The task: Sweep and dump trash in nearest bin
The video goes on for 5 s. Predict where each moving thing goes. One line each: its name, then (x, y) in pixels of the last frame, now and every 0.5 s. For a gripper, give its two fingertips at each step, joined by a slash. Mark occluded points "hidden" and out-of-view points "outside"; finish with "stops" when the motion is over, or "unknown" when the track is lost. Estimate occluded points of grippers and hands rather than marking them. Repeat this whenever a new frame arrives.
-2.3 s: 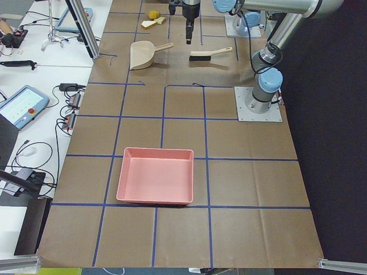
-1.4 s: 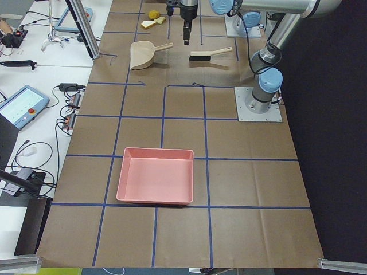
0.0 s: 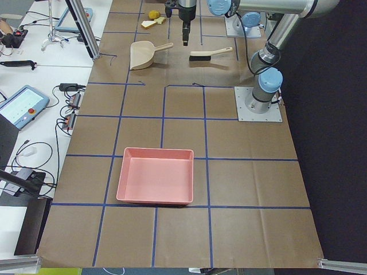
robot's left gripper: (185, 45)/(186, 34) (186, 44)/(187, 32) (187, 43)/(188, 32) (193, 46)/(195, 35) (198, 43)/(199, 34) (204, 49)/(204, 40) (208, 53)/(207, 43) (212, 57)/(210, 47) (215, 58)/(213, 49) (217, 58)/(215, 49) (219, 59)/(217, 51)

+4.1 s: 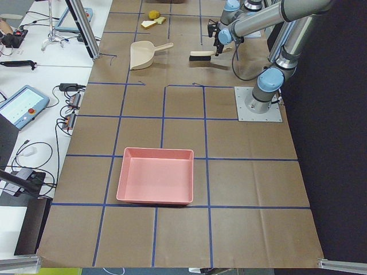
beige hand brush with black bristles: (206, 55) (206, 55) (206, 55) (206, 55) (206, 53) (205, 50) (197, 46) (190, 44) (187, 45) (184, 46) (182, 47)
robot's left gripper: (216, 57)/(214, 49) (217, 58)/(216, 50) (219, 59)/(217, 52) (219, 59)/(218, 54) (219, 57)/(219, 55) (219, 53)/(218, 51) (215, 50)/(215, 47) (204, 45)/(203, 42) (198, 48)/(197, 46) stops
robot's right gripper: outside outside outside outside outside outside outside outside outside outside (162, 5)/outside

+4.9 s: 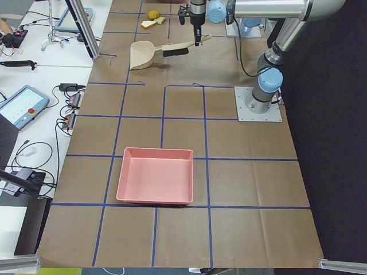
beige hand brush with black bristles: (181, 47) (184, 47) (187, 46) stops
beige dustpan: (145, 54) (145, 54) (145, 54) (145, 54) (145, 54) (145, 54) (145, 52) (143, 46) (141, 40) (140, 34) (141, 28)
robot's left gripper: (196, 47)/(196, 44) (202, 44)/(202, 41) stops
robot's right gripper: (165, 2)/outside (155, 20)/(155, 13) (156, 39)/(156, 30) (158, 50)/(157, 41) (159, 54)/(158, 45) (162, 56)/(161, 47) (161, 55)/(161, 48) (161, 54)/(160, 50) (158, 48)/(158, 45) (156, 36)/(156, 33) (156, 28)/(156, 25)

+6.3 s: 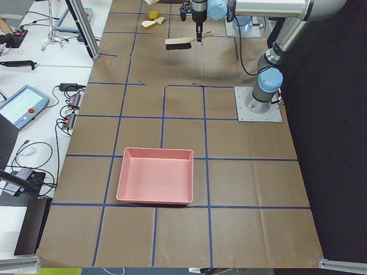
beige hand brush with black bristles: (184, 41) (176, 31) (169, 25) (162, 20) (155, 17) (152, 20) (150, 23) (149, 25) (152, 25) (154, 23) (157, 20)
beige dustpan: (152, 1) hidden hidden hidden (157, 3) (157, 4) (156, 6) stops
robot's left gripper: (199, 43)/(199, 40) (190, 35)/(191, 32) (182, 28)/(184, 26) (175, 23)/(176, 21) (167, 22)/(168, 20) (161, 25)/(162, 24) (158, 29)/(159, 28) (161, 32)/(162, 30) (163, 31)/(164, 30) (166, 30)/(167, 28) (168, 27)/(169, 25)

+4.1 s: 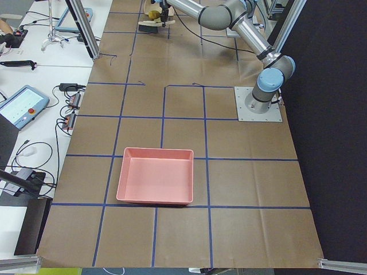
beige hand brush with black bristles: (153, 25) (155, 22) (157, 20) (160, 16) (163, 10) (166, 7) (167, 12) (169, 17) (171, 18) (172, 18) (169, 13)
round yellow lump: (154, 15) (156, 13) (158, 11) (160, 9) stops
larger pale yellow scrap: (150, 22) hidden hidden hidden hidden (156, 13) stops
smaller pale yellow scrap: (160, 20) hidden hidden hidden hidden (168, 18) hidden hidden hidden hidden hidden
robot's left gripper: (164, 31)/(165, 30) (167, 29)/(167, 28) (169, 26)/(169, 24) (173, 19)/(173, 17) (178, 8)/(178, 5) (179, 2)/outside (175, 14)/(175, 11) (181, 19)/(180, 17) (184, 21)/(182, 20) (185, 19)/(184, 17) (183, 14)/(181, 12)

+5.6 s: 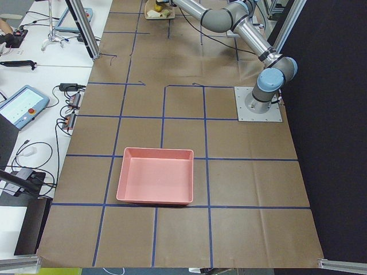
beige hand brush with black bristles: (165, 5) (158, 3) (152, 2) (146, 1) (145, 4) (164, 15) (181, 26) (193, 35) (202, 44) (206, 49) (206, 51)
beige dustpan: (159, 10) (158, 9) (157, 8) (157, 7) (156, 4) (153, 2) hidden hidden hidden hidden hidden
larger pale yellow scrap: (153, 14) (152, 13) (151, 12) (150, 11) hidden (147, 1) hidden hidden hidden hidden hidden
smaller pale yellow scrap: (166, 13) (165, 12) (164, 12) (163, 11) (161, 7) (159, 3) hidden hidden hidden hidden hidden
robot's left gripper: (181, 2)/outside (179, 6)/(178, 3) (175, 9)/(174, 7) (164, 6)/(163, 3) (161, 9)/(161, 7) (180, 18)/(180, 16) (199, 29)/(198, 26) (212, 40)/(211, 37) (219, 48)/(219, 45) (219, 51)/(219, 48) (220, 53)/(220, 51)
robot's right gripper: (161, 0)/(157, 0) (161, 0)/(157, 0) (160, 1)/(156, 1) outside outside outside outside outside outside outside outside

